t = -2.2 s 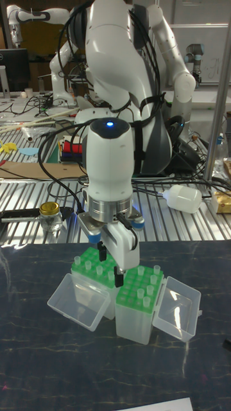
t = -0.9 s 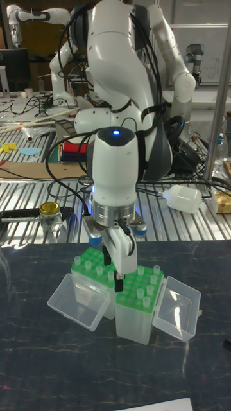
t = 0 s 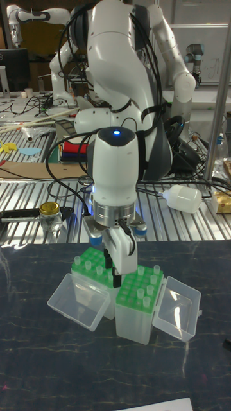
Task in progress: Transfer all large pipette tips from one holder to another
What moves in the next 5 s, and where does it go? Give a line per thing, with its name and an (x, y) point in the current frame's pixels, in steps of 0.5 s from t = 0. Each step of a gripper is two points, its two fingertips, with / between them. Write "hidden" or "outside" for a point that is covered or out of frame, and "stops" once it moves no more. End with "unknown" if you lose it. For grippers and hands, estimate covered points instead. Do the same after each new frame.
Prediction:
large clear pipette tip: (111, 293) (111, 293) (112, 290) (113, 285) (113, 281) (114, 269) (114, 260) (115, 253) (114, 249) (116, 250) (119, 255)
robot gripper: (109, 267)/(117, 286) (111, 271)/(115, 281) (112, 270)/(115, 276) (113, 264)/(116, 270) (113, 260)/(117, 266) (114, 247)/(118, 253) (114, 238)/(118, 243) (114, 230)/(118, 235) (113, 224)/(118, 229) (115, 225)/(119, 230) (117, 229)/(122, 234)

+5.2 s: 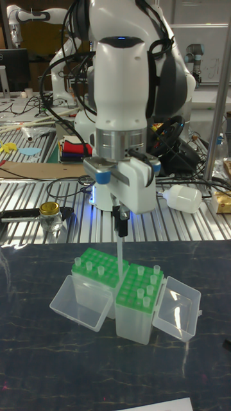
large clear pipette tip: (120, 256) (122, 261) (122, 265) (122, 268) (121, 272) (121, 274) (121, 277) (121, 281) (121, 285) (121, 298) (121, 310)
robot gripper: (118, 230)/(123, 236) (120, 235)/(125, 240) (120, 239)/(125, 244) (120, 242)/(125, 248) (120, 245)/(125, 251) (120, 248)/(124, 253) (120, 251)/(124, 257) (121, 255)/(125, 261) (121, 259)/(126, 265) (118, 254)/(130, 271) (116, 249)/(133, 276)

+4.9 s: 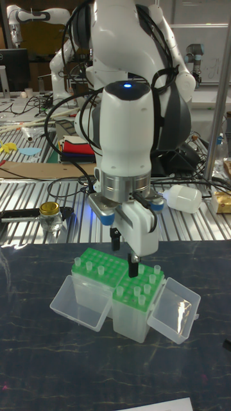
robot gripper: (116, 250)/(133, 276) (115, 249)/(132, 276) (112, 248)/(129, 276) (106, 249)/(121, 275) (105, 250)/(119, 276) (104, 251)/(117, 277) (102, 252)/(115, 278) (99, 253)/(112, 279) (97, 255)/(109, 280) (97, 258)/(107, 277) (99, 261)/(105, 273)

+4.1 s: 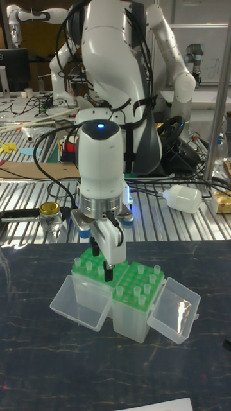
large clear pipette tip: (102, 288) (102, 288) (102, 287) (101, 287) (102, 287) (103, 286) (104, 283) (104, 275) (104, 267) (104, 259) (104, 252)
robot gripper: (96, 255)/(109, 280) (98, 258)/(107, 276) (99, 262)/(105, 272) (100, 264)/(103, 269) (101, 264)/(104, 269) (102, 263)/(105, 268) (103, 260)/(106, 264) (104, 251)/(107, 256) (105, 243)/(108, 248) (105, 234)/(109, 238) (105, 226)/(108, 229)

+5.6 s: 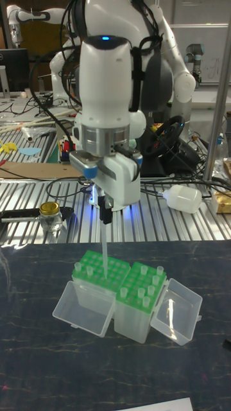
large clear pipette tip: (105, 248) (92, 321) (79, 394) (77, 397) (78, 383) (76, 372) (74, 363) (73, 360) (73, 360) (74, 363) (74, 365)
robot gripper: (104, 220)/(107, 223) (105, 216)/(108, 219) (107, 213)/(109, 215) (107, 213)/(110, 215) (108, 215)/(110, 217) (104, 221)/(106, 223) (99, 228)/(102, 231) (95, 237)/(98, 239) (94, 243)/(97, 245) (94, 247)/(97, 249) (94, 251)/(97, 253)

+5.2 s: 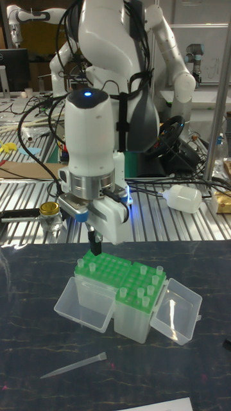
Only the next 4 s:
robot gripper: (95, 252)/(97, 255) (93, 252)/(98, 258) (91, 252)/(100, 261) (90, 252)/(102, 265) (88, 251)/(104, 268) (86, 251)/(105, 272) (88, 252)/(109, 275) (95, 254)/(117, 279) (103, 256)/(124, 282)

